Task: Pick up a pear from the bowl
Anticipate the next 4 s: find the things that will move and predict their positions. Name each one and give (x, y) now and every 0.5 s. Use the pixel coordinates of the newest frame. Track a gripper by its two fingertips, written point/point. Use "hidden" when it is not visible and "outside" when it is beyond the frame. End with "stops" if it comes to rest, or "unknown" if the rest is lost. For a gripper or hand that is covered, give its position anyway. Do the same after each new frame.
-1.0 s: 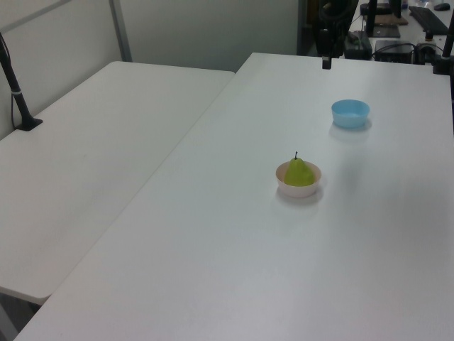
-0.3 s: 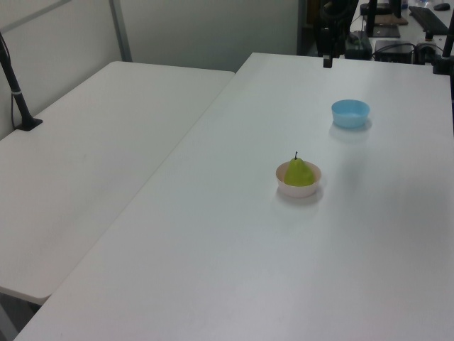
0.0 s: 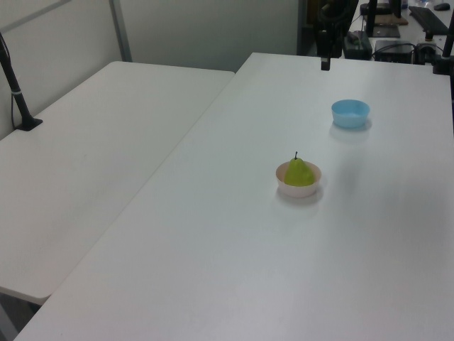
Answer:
green pear: (299, 174) (299, 174) (299, 174) (298, 173) (297, 167) (304, 134) (315, 113) (313, 131) (311, 140)
gripper: (336, 59)/(325, 71) (316, 102)/(311, 119) (296, 147)/(293, 167) (300, 163)/(299, 182) (299, 165)/(298, 179) (305, 127)/(303, 140) (319, 104)/(315, 114) (314, 133)/(311, 143) (309, 111)/(302, 127)

